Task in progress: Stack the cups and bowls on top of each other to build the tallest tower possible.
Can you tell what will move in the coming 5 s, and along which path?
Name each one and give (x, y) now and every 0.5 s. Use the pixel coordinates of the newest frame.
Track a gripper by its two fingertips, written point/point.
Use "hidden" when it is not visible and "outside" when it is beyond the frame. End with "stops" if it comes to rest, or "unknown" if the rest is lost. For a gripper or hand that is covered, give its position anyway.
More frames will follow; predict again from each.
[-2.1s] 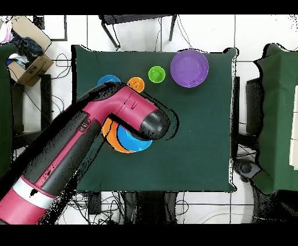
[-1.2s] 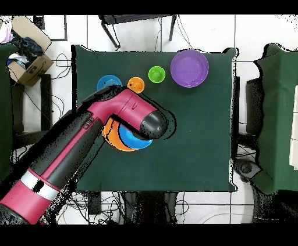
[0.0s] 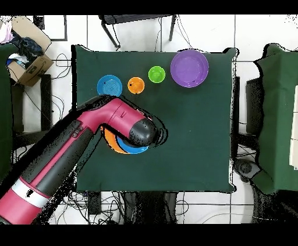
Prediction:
gripper: (145, 127)/(145, 127) (144, 126)/(144, 126) (143, 125)/(143, 125) (141, 124)/(141, 124) (140, 125)/(140, 125) (140, 126)/(140, 126) (139, 127)/(139, 127) (138, 128)/(138, 128) (138, 129)/(138, 129) (134, 134)/(138, 125) (133, 134)/(138, 126)

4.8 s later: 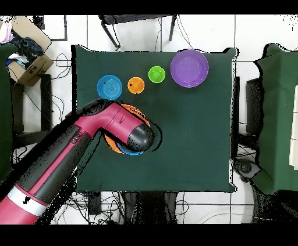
gripper: (133, 134)/(138, 126) (133, 135)/(137, 126) (133, 135)/(137, 127) (133, 137)/(138, 129) (134, 138)/(139, 129) (136, 138)/(141, 129) (133, 141)/(139, 132) (119, 139)/(127, 130) (102, 127)/(110, 118) (102, 108)/(109, 100) (107, 105)/(114, 97)

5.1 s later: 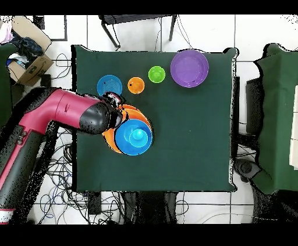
medium blue bowl: (133, 137) (133, 137) (133, 137) (133, 137) (133, 137) (133, 137) (133, 137) (133, 137) (133, 135) (131, 132) (132, 129)
light blue cup: (138, 138) (138, 138) (138, 138) (138, 138) (138, 138) (138, 138) (138, 138) (138, 138) (138, 136) (137, 131) (137, 128)
gripper: (108, 105)/(114, 97) (109, 102)/(115, 95) (109, 102)/(114, 95) (106, 103)/(111, 96) (106, 106)/(111, 99) (106, 106)/(111, 100) (106, 106)/(110, 100) (105, 106)/(110, 100) (103, 106)/(108, 99) stops

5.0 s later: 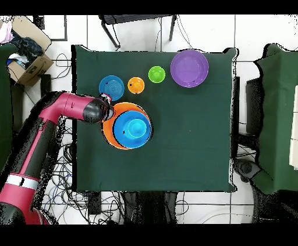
small translucent blue bowl: (111, 88) (111, 88) (111, 88) (109, 89) (106, 90) (105, 91) (105, 91) (105, 91) (105, 91) (104, 91) (103, 93)
large orange bowl: (126, 126) (126, 126) (126, 126) (128, 129) (128, 130) (127, 131) stops
medium blue bowl: (132, 129) (132, 129) (131, 130) (135, 133) (135, 135) (133, 137) stops
light blue cup: (137, 128) (137, 128) (136, 129) (140, 132) (140, 135) (138, 138) stops
gripper: (102, 104)/(106, 97) (101, 104)/(106, 97) (101, 104)/(106, 97) (97, 105)/(102, 98) (86, 103)/(91, 96) (80, 101)/(84, 94) (79, 101)/(84, 94) (83, 102)/(89, 96) (92, 104)/(99, 99) (98, 106)/(105, 102) (100, 108)/(106, 103)

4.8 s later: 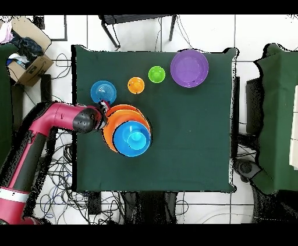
small translucent blue bowl: (103, 93) (103, 93) (104, 93) (104, 92) (103, 91) (103, 91) (103, 91) (104, 92) (104, 92) (102, 94) (94, 99)
large orange bowl: (126, 132) (127, 132) (127, 132) (127, 132) (124, 133) stops
medium blue bowl: (131, 139) (132, 138) (132, 138) (132, 139) (128, 140) (122, 141) (120, 141) stops
light blue cup: (136, 140) (137, 140) (137, 140) (137, 140) (133, 142) (125, 145) (123, 145) stops
gripper: (100, 108)/(106, 103) (100, 108)/(106, 103) (99, 108)/(106, 103) (99, 107)/(106, 103) (98, 105)/(105, 101) (97, 104)/(103, 99) (98, 102)/(99, 100) (96, 100)/(96, 100) (96, 100)/(96, 100) (92, 101)/(92, 101) (84, 105)/(84, 105)

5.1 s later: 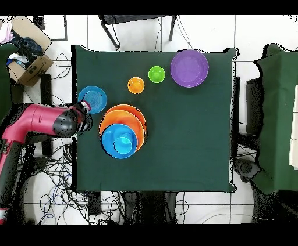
small translucent blue bowl: (93, 100) (90, 99) (94, 99) (104, 101) (116, 106) (122, 110) (126, 112) (126, 112) (128, 110) (131, 108) (134, 108)
gripper: (84, 104)/(84, 104) (77, 105)/(77, 105) (80, 103)/(80, 103) (89, 103)/(89, 103) (102, 108)/(102, 108) (109, 112)/(109, 112) (112, 114)/(112, 114) (113, 113)/(113, 113) (115, 112)/(115, 112) (118, 109)/(118, 109) (121, 108)/(121, 108)

